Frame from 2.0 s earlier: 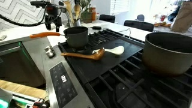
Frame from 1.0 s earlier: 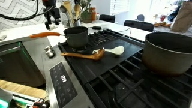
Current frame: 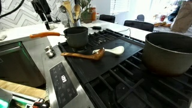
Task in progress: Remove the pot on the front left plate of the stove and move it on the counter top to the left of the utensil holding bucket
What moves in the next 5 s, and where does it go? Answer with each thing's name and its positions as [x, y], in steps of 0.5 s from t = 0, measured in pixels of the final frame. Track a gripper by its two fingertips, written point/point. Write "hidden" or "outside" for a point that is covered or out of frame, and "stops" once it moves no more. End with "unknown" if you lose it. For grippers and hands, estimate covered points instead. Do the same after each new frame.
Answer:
small dark pot with orange handle: [73, 37] [73, 37] [73, 37] [73, 37] [73, 37] [73, 37] [73, 37] [73, 36] [74, 35] [75, 32] [78, 28]
gripper: [51, 22]/[45, 21] [49, 25]/[43, 24] [49, 24]/[43, 24] [51, 30]/[45, 28] [55, 34]/[49, 32] [58, 38]/[53, 36] [58, 38]/[56, 37] [58, 38]/[56, 37] [59, 33]/[57, 33] [61, 27]/[59, 26] [65, 21]/[63, 21]

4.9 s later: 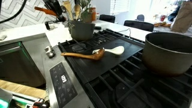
small dark pot with orange handle: [78, 28] [77, 24] [71, 24] [64, 22] [58, 21] [53, 21] [49, 18] [49, 17] [51, 19] [54, 21] [56, 24]
gripper: [64, 22]/[62, 21] [65, 18]/[63, 18] [58, 19]/[56, 20] [49, 19]/[46, 20] [44, 16]/[42, 18] [43, 19]/[40, 20] [39, 17]/[36, 18] [42, 16]/[39, 17] [46, 18]/[43, 19] [50, 20]/[47, 20] [52, 23]/[49, 23]

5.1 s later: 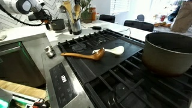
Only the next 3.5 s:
gripper: [52, 23]/[49, 23] [52, 23]/[50, 24] [52, 24]/[49, 25] [52, 24]/[50, 25] [53, 24]/[49, 24] [52, 19]/[44, 20] [44, 16]/[35, 16] [31, 12]/[22, 12]

